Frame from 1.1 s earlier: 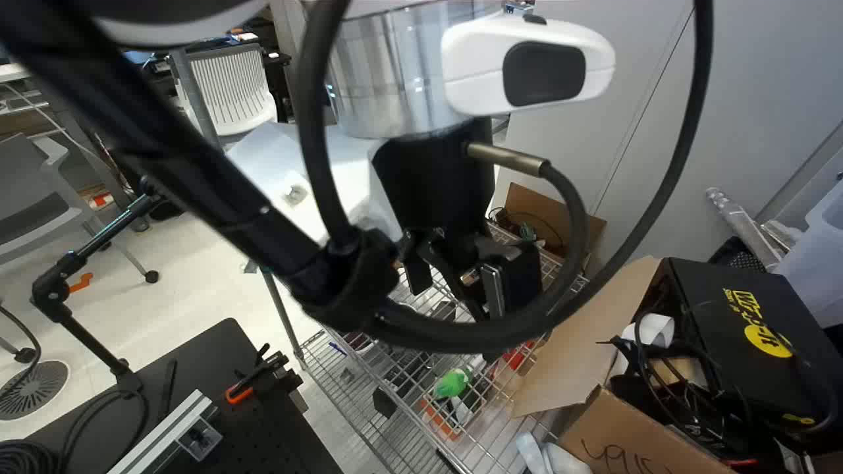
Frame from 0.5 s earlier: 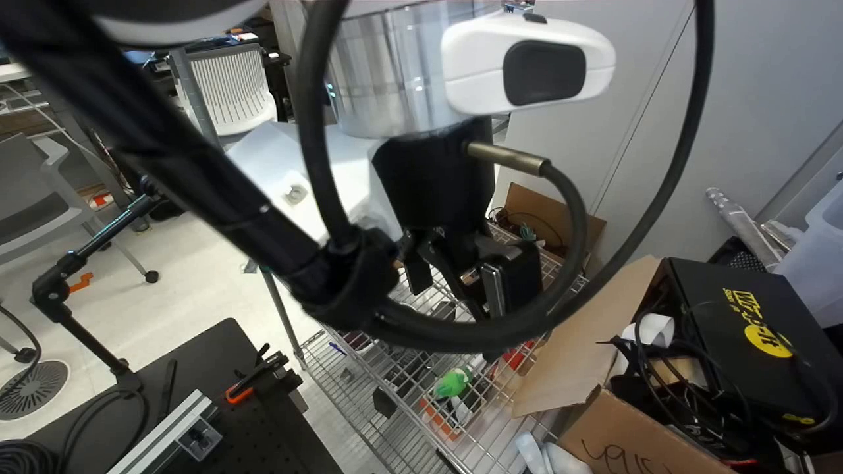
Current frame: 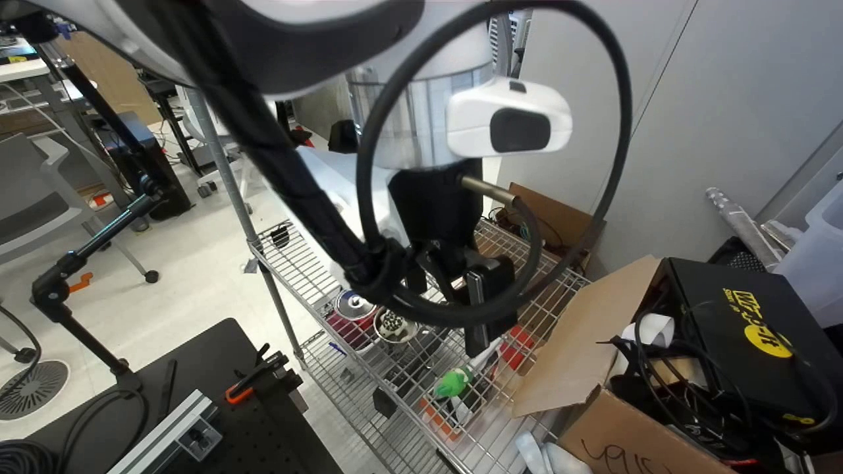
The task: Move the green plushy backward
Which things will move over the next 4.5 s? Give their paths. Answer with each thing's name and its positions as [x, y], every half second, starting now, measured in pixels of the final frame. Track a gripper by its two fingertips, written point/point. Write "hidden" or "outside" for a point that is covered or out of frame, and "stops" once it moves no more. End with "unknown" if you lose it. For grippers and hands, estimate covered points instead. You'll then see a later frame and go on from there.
green plush toy: [452, 383] [452, 383] [452, 383] [452, 383] [452, 383] [449, 380] [447, 369] [464, 316] [462, 278] [460, 293]
gripper: [479, 349]/[422, 297] [467, 361]/[427, 320] [461, 365]/[432, 328] [473, 378]/[446, 342] [475, 386]/[450, 352] [467, 378]/[456, 363] [465, 373]/[462, 369] [483, 320]/[481, 316] [480, 279]/[479, 276] [479, 298]/[478, 294]

